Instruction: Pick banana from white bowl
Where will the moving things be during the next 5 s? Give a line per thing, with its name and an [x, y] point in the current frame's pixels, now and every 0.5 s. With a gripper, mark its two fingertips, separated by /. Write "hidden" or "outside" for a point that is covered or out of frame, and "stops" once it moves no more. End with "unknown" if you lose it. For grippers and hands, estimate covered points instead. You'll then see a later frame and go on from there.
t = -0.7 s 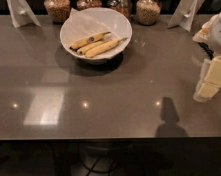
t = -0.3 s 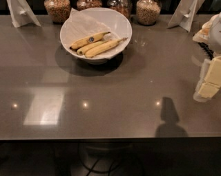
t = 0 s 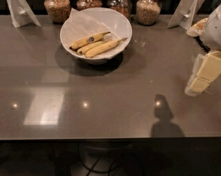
robot gripper: [190, 95]/[187, 91] [164, 79]/[161, 76] [148, 69]/[145, 66] [138, 64]/[136, 61] [132, 62]/[129, 59] [116, 58]/[113, 55] [110, 54]/[108, 51] [110, 47]/[108, 44] [114, 42]/[112, 38] [118, 42]/[116, 38] [120, 45]/[118, 40]

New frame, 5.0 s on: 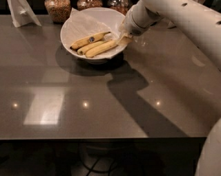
long yellow banana: [104, 48] [103, 48] [104, 48] [104, 48] [105, 47] [103, 47] [100, 46] [98, 45] [101, 43] [109, 41] [115, 38]
banana with blue sticker: [89, 40] [88, 42] [88, 43] [89, 43] [89, 43] [89, 43] [87, 44] stops
white paper liner: [91, 35] [91, 38] [91, 39] [93, 40] [94, 40] [94, 40] stops
robot gripper: [120, 45]/[118, 40] [118, 46]/[116, 40] [117, 47]/[115, 40] [116, 46]/[114, 39] [115, 45]/[114, 39] [113, 45]/[112, 38] [109, 41]/[108, 35] [107, 37]/[105, 31] [109, 33]/[106, 29] [114, 28]/[110, 25] [118, 22]/[114, 20]

